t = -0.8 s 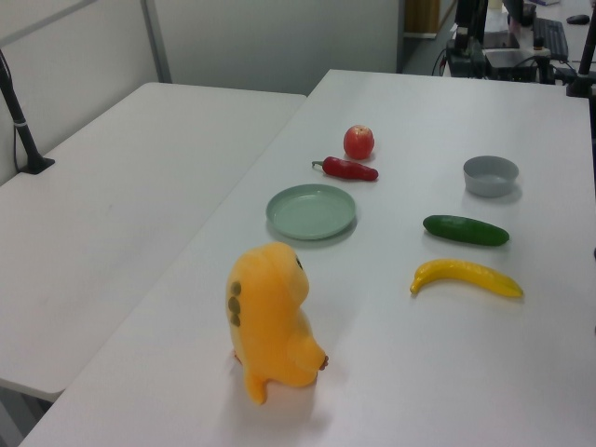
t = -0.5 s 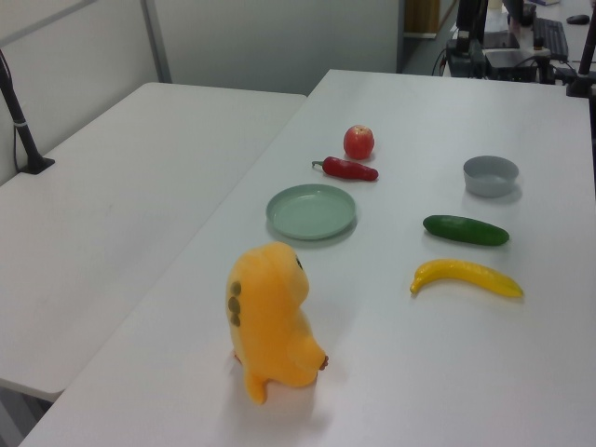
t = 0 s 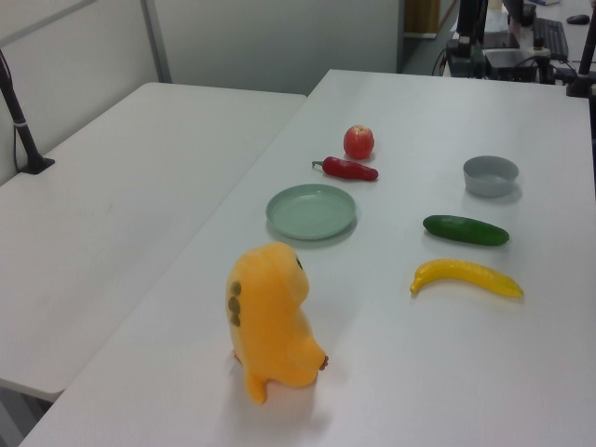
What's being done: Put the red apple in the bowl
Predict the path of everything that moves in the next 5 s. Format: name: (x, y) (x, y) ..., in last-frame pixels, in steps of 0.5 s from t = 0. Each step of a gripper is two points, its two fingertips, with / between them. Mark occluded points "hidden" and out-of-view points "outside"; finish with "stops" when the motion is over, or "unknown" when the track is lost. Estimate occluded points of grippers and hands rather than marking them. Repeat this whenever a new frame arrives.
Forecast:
red apple: (359, 142) (359, 142) (359, 142) (359, 142) (359, 142) (359, 142) (359, 142) (359, 142) (357, 141) (365, 114) (398, 82)
gripper: (469, 44)/(461, 56) (464, 59)/(456, 71) (411, 64)/(400, 77) (374, 70)/(358, 83) (363, 103)/(348, 119) (360, 119)/(346, 137) (362, 121)/(349, 140) (363, 126)/(352, 147) (361, 129)/(352, 146) (360, 110)/(351, 127) (398, 61)/(388, 78)

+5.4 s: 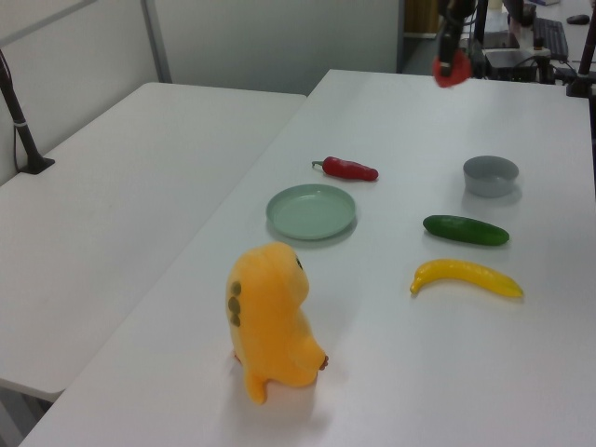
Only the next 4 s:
red apple: (452, 69) (503, 110) (507, 142) (495, 154) (488, 159) (492, 164) (498, 170) stops
gripper: (454, 59)/(446, 75) (503, 101)/(500, 116) (504, 133)/(501, 149) (490, 144)/(487, 160) (486, 148)/(483, 165) (487, 149)/(484, 167) (490, 139)/(486, 159) (484, 60)/(477, 78) (480, 32)/(470, 42)

